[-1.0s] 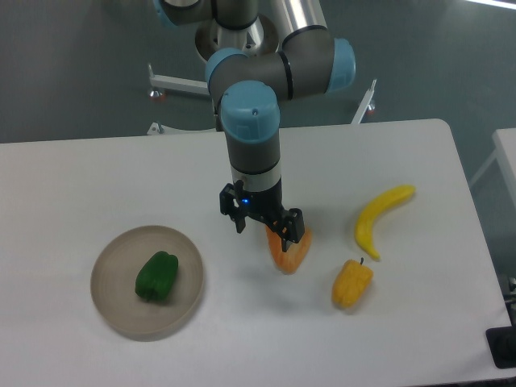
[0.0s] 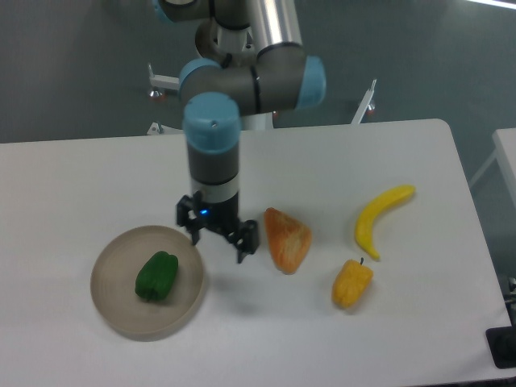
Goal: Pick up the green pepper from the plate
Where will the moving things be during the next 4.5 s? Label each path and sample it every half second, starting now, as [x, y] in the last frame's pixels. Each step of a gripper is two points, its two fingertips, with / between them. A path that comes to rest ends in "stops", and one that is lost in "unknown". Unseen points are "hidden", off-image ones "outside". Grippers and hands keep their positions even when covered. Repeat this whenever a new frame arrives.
green bell pepper: [156, 277] [156, 277] [156, 277] [156, 277] [156, 277] [156, 277] [161, 274] [187, 262] [221, 251] [255, 240]
gripper: [239, 257]/[197, 241] [197, 274]/[154, 259] [190, 277]/[148, 261] [181, 276]/[141, 260] [180, 278]/[140, 262] [169, 279]/[150, 271] [168, 278]/[150, 270] [201, 258]/[184, 250] [247, 245]/[229, 237] [275, 237]/[257, 229]

